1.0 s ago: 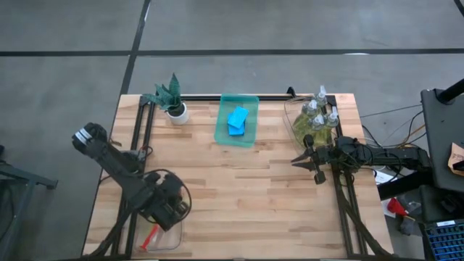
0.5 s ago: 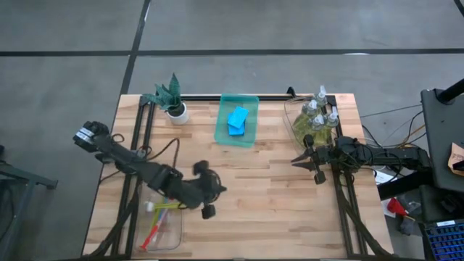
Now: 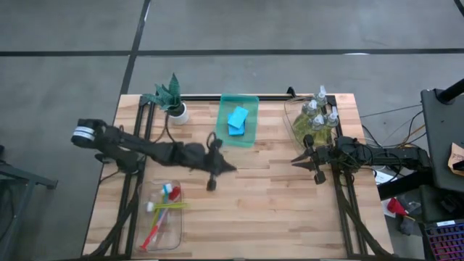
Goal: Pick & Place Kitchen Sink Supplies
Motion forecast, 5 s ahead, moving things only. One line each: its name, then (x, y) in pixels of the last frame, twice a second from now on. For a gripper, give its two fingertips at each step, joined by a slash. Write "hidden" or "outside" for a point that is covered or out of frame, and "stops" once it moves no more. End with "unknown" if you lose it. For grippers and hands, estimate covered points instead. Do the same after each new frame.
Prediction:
robot's left gripper: (237, 170)/(237, 170) (211, 157)/(211, 157) (192, 154)/(192, 154) (187, 157)/(187, 157) stops

